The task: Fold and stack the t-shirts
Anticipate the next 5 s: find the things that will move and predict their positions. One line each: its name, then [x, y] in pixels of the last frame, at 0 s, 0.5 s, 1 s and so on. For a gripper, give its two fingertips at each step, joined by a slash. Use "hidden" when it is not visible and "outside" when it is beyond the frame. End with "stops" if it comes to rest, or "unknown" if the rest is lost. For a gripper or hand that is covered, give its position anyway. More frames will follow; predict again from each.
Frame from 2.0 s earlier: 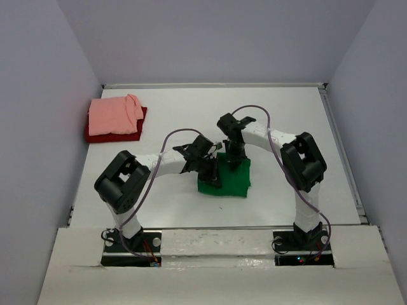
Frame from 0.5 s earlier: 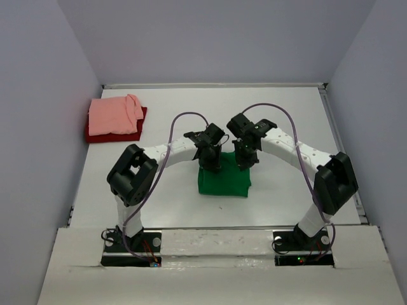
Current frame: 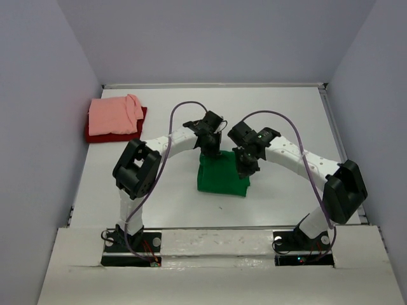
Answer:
robot's left gripper: [218, 158]/[218, 158] [220, 158]/[220, 158] [218, 159]/[218, 159] [218, 153]/[218, 153] [217, 146]/[217, 146] [211, 149]/[211, 149] [210, 153]/[210, 153] stops
robot's right gripper: [241, 177]/[241, 177] [236, 180]/[236, 180] [235, 184]/[235, 184] [233, 175]/[233, 175] [230, 168]/[243, 168] [245, 180]/[258, 183] [234, 178]/[244, 182] [239, 169]/[251, 171] [242, 177]/[252, 180] [233, 175]/[241, 180] [238, 170]/[246, 174]

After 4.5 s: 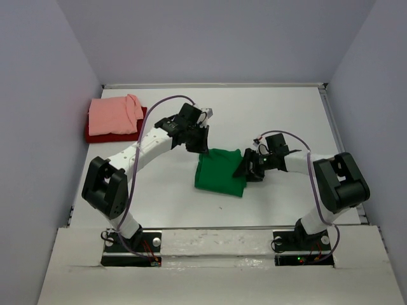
folded green t-shirt: [221, 172] [221, 172] [221, 172] [221, 172] [220, 172] [221, 164] [227, 152] [238, 139] [254, 127] [268, 121] [276, 118]
robot's right gripper: [233, 175]/[241, 180] [238, 170]/[246, 174] [241, 172]/[251, 177] [236, 176]/[245, 181] [236, 179]/[237, 179] [239, 171]/[239, 171] [246, 158]/[246, 158] [257, 143]/[257, 143] [275, 130]/[275, 130] [285, 126]/[285, 126] [296, 125]/[296, 125]

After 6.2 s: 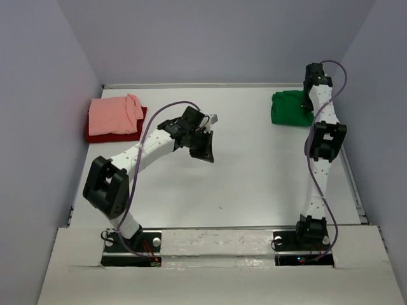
folded green t-shirt: [293, 108] [295, 104] [299, 99] [301, 99] stops
robot's left gripper: [214, 161]/[214, 161] [214, 162]/[214, 162] [214, 163]/[214, 163] [212, 166]/[212, 166] [212, 166]/[212, 166] [215, 162]/[215, 162] [218, 160]/[218, 160] [218, 157]/[218, 157] [215, 155]/[215, 155] [214, 152]/[214, 152] [211, 150]/[211, 150]
robot's right gripper: [311, 111]/[311, 111] [313, 106]/[313, 106] [317, 99]/[317, 99] [320, 102]/[320, 102] [315, 99]/[331, 102] [308, 98]/[308, 98] [281, 114]/[281, 114] [295, 116]/[295, 116] [308, 123]/[308, 123] [313, 124]/[313, 124] [322, 127]/[322, 127]

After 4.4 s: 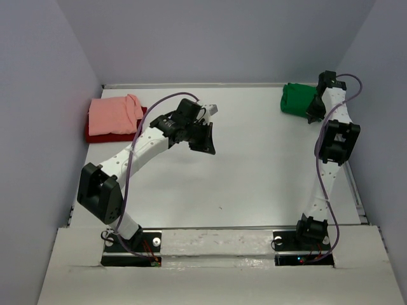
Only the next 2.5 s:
robot's left gripper: [215, 152]/[215, 152] [210, 152]/[210, 152] [212, 149]/[212, 149] [211, 152]/[211, 152] [211, 152]/[211, 152] [196, 145]/[214, 146]
robot's right gripper: [312, 123]/[312, 123] [322, 126]/[322, 126] [322, 125]/[322, 125] [325, 122]/[325, 122] [324, 122]/[324, 122] [282, 87]/[299, 91]

